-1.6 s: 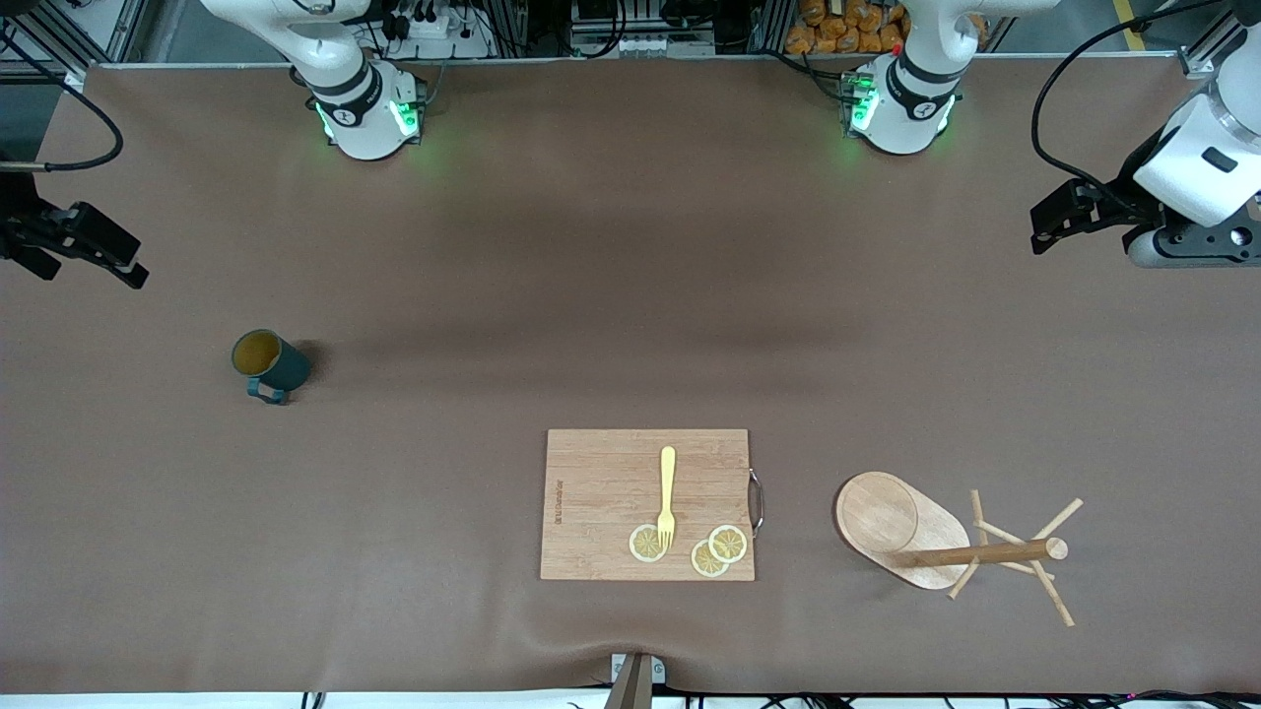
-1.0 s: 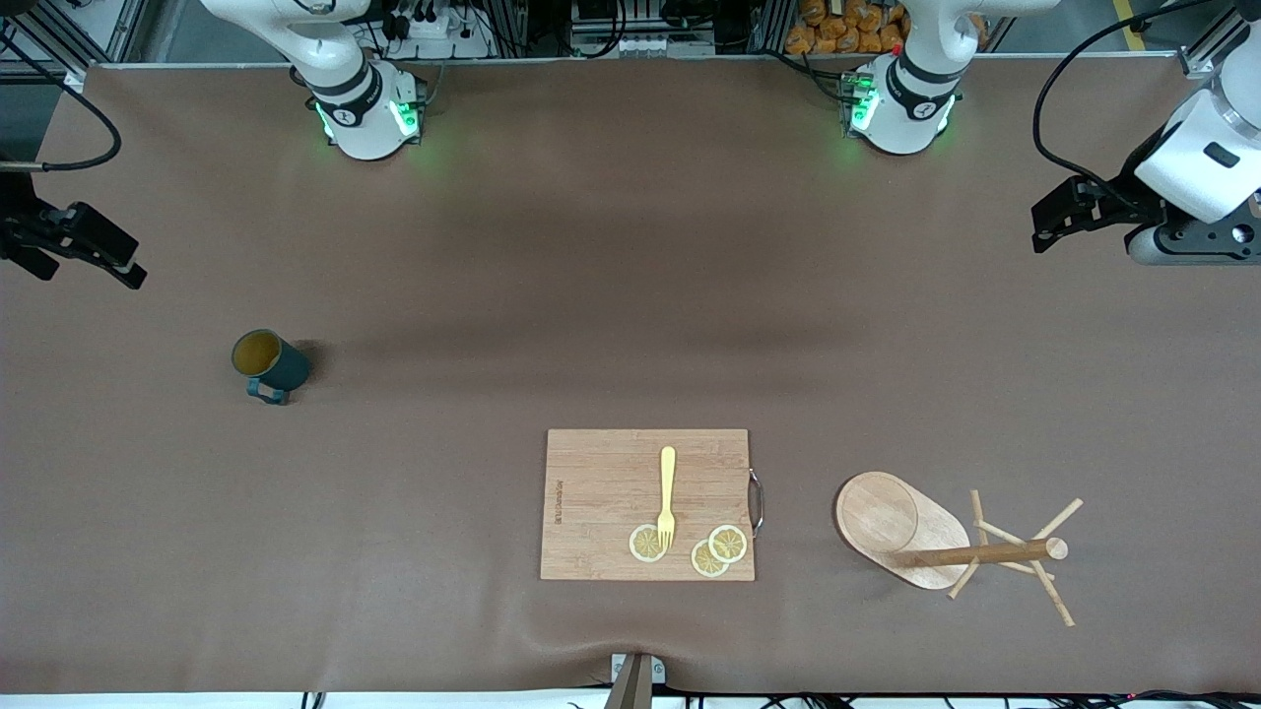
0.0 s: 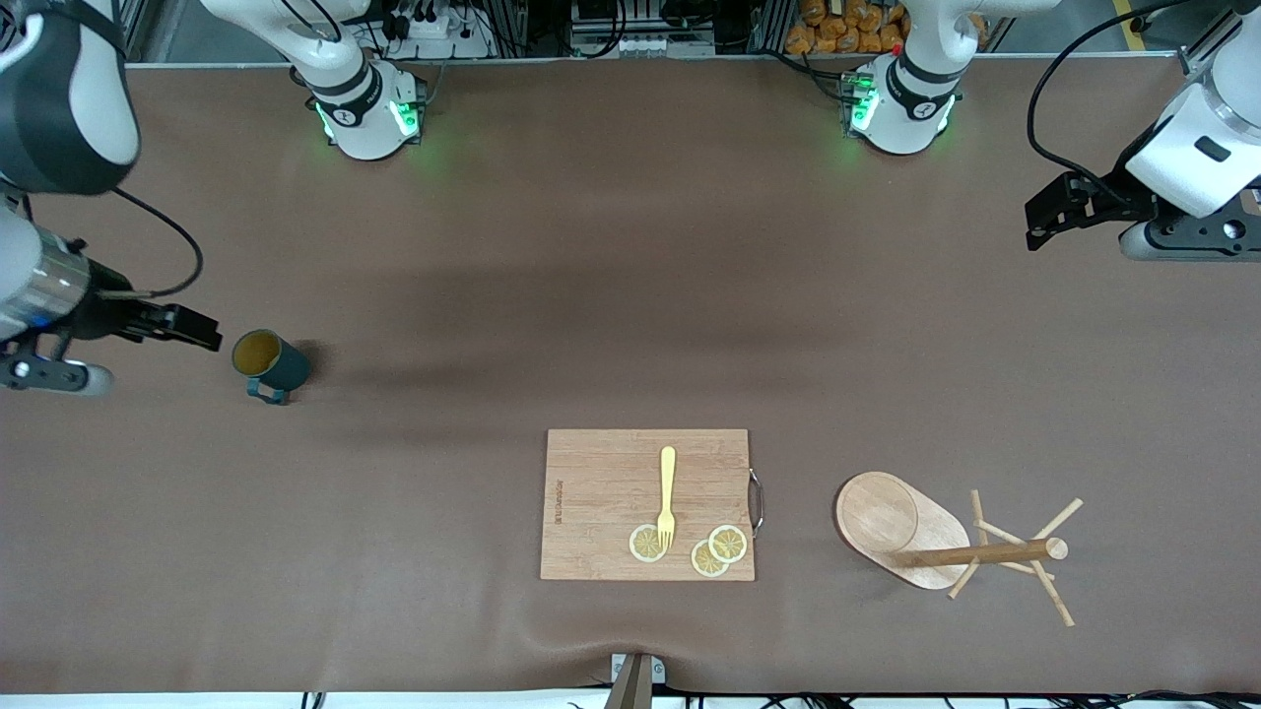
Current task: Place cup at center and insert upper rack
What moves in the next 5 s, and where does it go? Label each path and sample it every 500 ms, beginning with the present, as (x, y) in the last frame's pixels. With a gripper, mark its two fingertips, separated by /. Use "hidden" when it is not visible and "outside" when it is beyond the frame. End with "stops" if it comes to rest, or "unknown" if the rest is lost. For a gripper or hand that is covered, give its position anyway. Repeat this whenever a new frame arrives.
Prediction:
dark teal mug: (272, 364) (272, 364) (272, 364) (272, 364) (272, 364) (272, 364) (282, 359) (298, 350) (382, 324) (483, 297) (578, 293)
robot's left gripper: (1031, 245)/(1116, 246) (1023, 242)/(1108, 245) (1019, 240)/(1103, 243) (1017, 240)/(1101, 243) (1006, 237)/(1090, 242) stops
robot's right gripper: (147, 335)/(216, 343) (204, 350)/(266, 357) (239, 345)/(295, 350) (257, 344)/(307, 348) (261, 352)/(299, 354) (278, 356)/(297, 357) (289, 356)/(292, 356) (305, 343)/(308, 343) (396, 314)/(398, 315) (496, 298)/(498, 299) (601, 297)/(603, 299)

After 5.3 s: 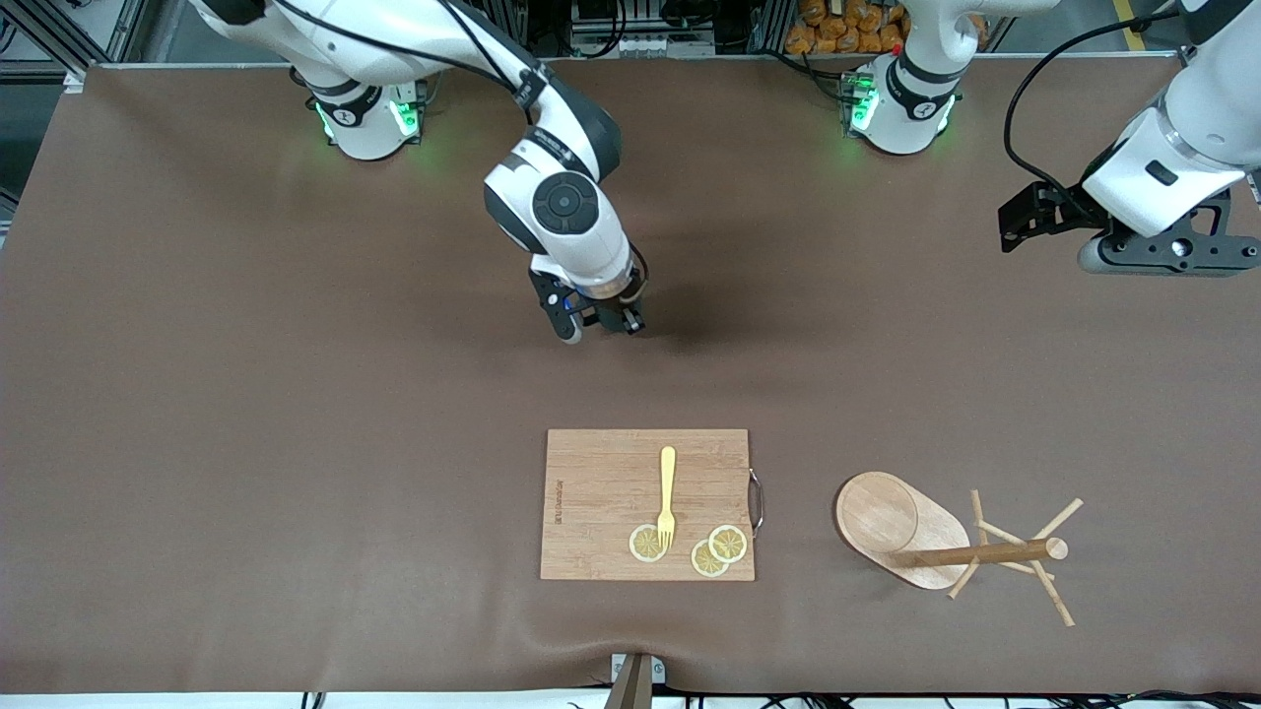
dark teal mug: (619, 295) (638, 295) (658, 295) stops
robot's left gripper: (1006, 246)/(1088, 249) (1005, 247)/(1087, 250) (1002, 247)/(1083, 250) (1000, 249)/(1081, 252) (1000, 249)/(1080, 252) (1000, 249)/(1080, 252) (991, 248)/(1072, 251) (949, 245)/(1029, 244) (909, 241)/(987, 238) (806, 248)/(879, 241) (696, 249)/(758, 235)
robot's right gripper: (627, 313)/(628, 315) (665, 313)/(666, 315) (671, 310)/(672, 312) (671, 313)/(672, 315) (670, 310)/(673, 319) (658, 299)/(671, 341) (647, 297)/(660, 347) (615, 295)/(632, 348) (505, 281)/(545, 330) (371, 298)/(430, 332) (220, 323)/(286, 339)

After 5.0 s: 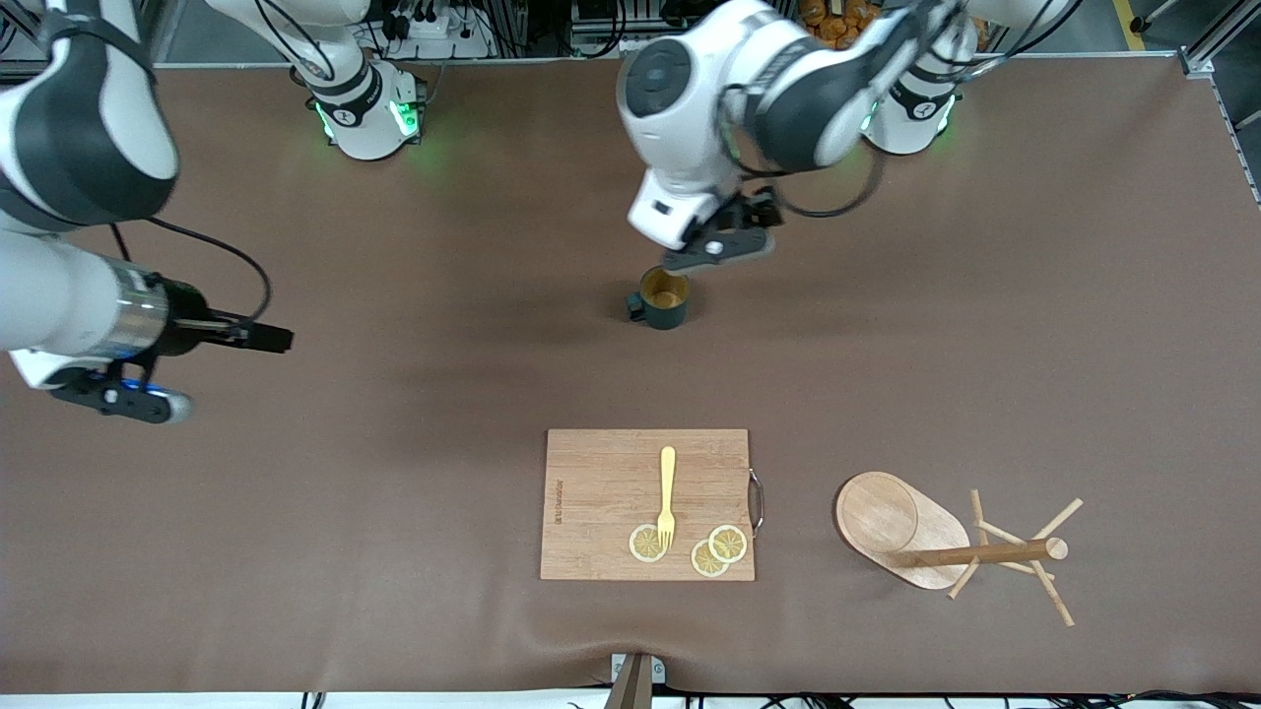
dark teal mug: (664, 297) (664, 297) (664, 297) (664, 297) (664, 297) (664, 297) (667, 299) (666, 301) (650, 309) (646, 316) (662, 318)
robot's left gripper: (699, 250)/(761, 235) (622, 231)/(674, 214) (580, 240)/(628, 219) (569, 272)/(616, 251) (574, 297)/(621, 278) (588, 314)/(633, 294) (594, 328)/(640, 309) (603, 332)/(638, 317) (619, 330)/(622, 329) (612, 338)/(614, 336) (623, 346)/(626, 344)
robot's right gripper: (223, 322)/(289, 339) (221, 308)/(290, 318) (200, 308)/(270, 312) (166, 293)/(242, 295) (171, 289)/(247, 290) (178, 290)/(254, 289) (147, 285)/(226, 280) (109, 280)/(193, 277) (98, 280)/(183, 279) stops

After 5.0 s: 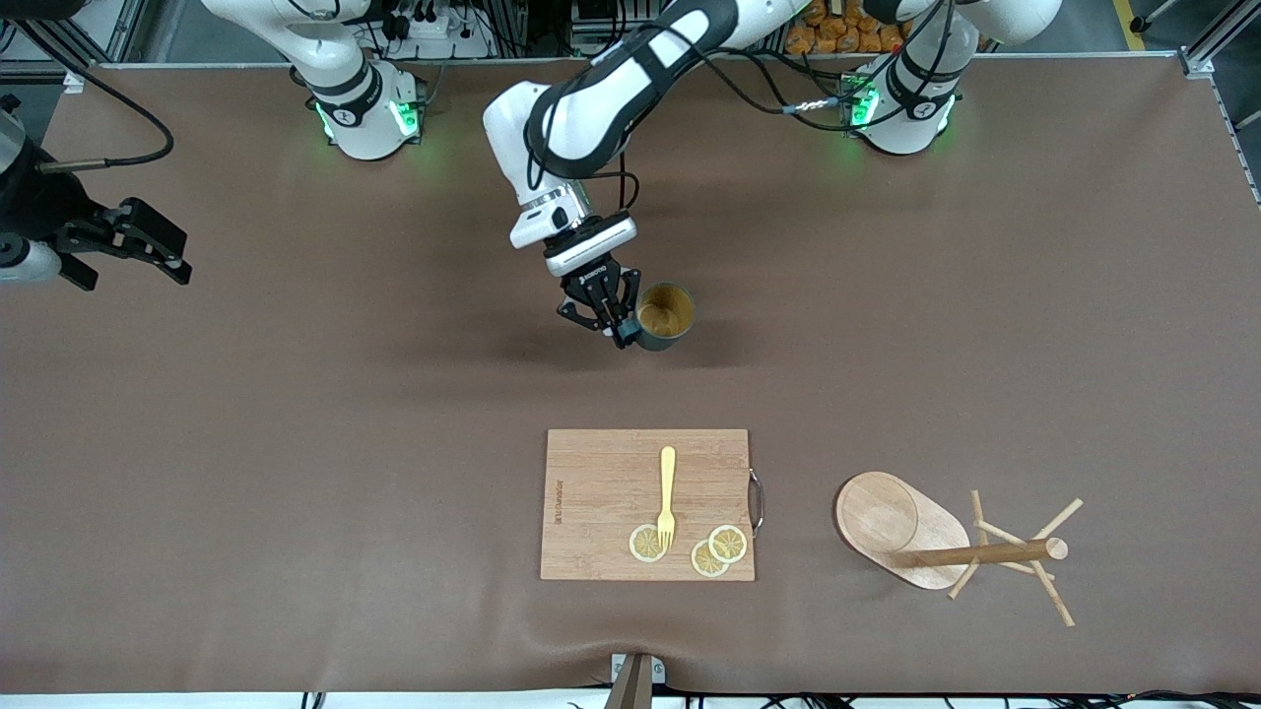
dark teal mug: (660, 317) (721, 355) (758, 398) (775, 446) (806, 479) (839, 493) (861, 502) (901, 498) (926, 502) (943, 505) (955, 508)
robot's left gripper: (623, 345)/(625, 344) (673, 379)/(676, 377) (725, 435)/(727, 433) (758, 482)/(759, 478) (810, 529)/(810, 526) (844, 543)/(843, 539) (863, 552)/(863, 549) (900, 547)/(900, 543) (936, 553)/(935, 549) (960, 557)/(959, 554) (965, 559)/(964, 555)

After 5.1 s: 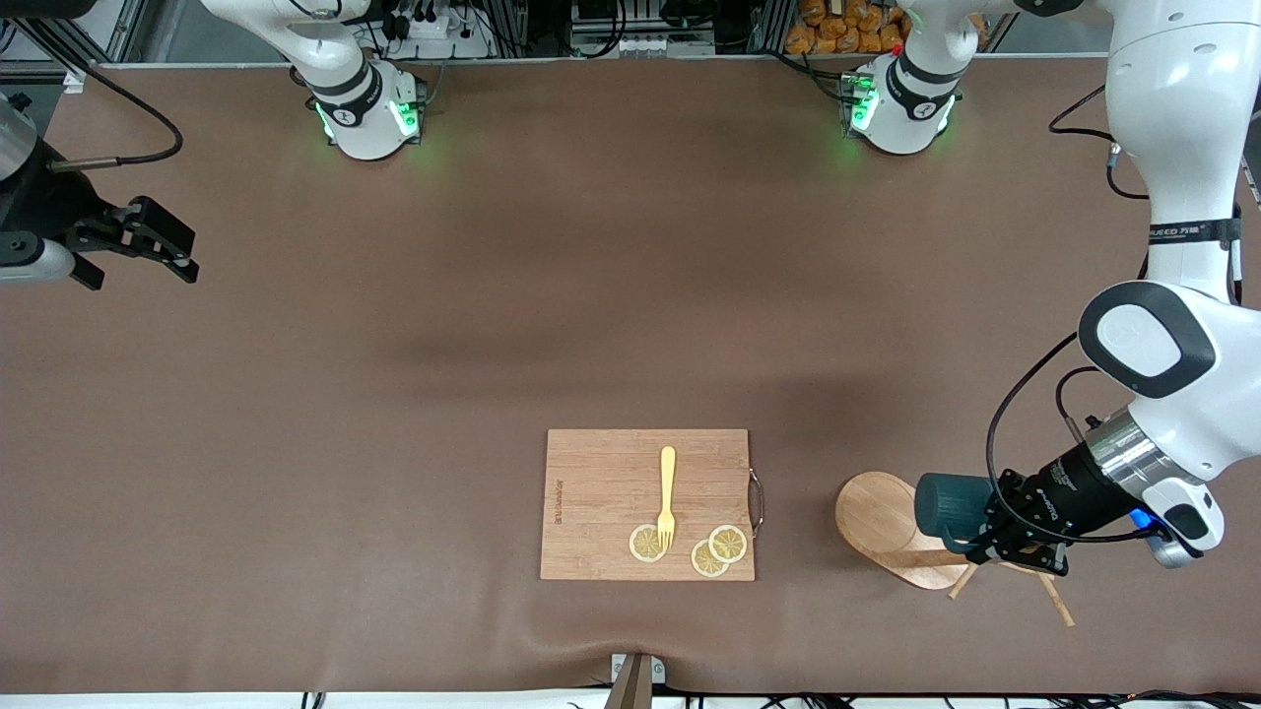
dark teal mug: (958, 508) (963, 509) (973, 512) (968, 516) (980, 500) (980, 506) (978, 514) (977, 522) (974, 532) stops
robot's left gripper: (972, 560)/(971, 556) (979, 561)/(977, 557) (987, 562)/(986, 559) (991, 568)/(987, 554) (1019, 594)/(997, 534) (1032, 597)/(1006, 532) (1044, 595)/(1022, 531) (1044, 546)/(1046, 486) (1002, 426)/(1045, 386) (959, 311)/(1028, 298) (988, 254)/(1068, 258)
robot's right gripper: (105, 282)/(192, 275) (105, 282)/(192, 275) (105, 282)/(192, 275) (105, 282)/(192, 275) (106, 282)/(192, 275) (106, 281)/(192, 275) (106, 281)/(192, 275) (106, 282)/(193, 275) (106, 282)/(193, 275) (96, 282)/(183, 276) (73, 281)/(162, 278)

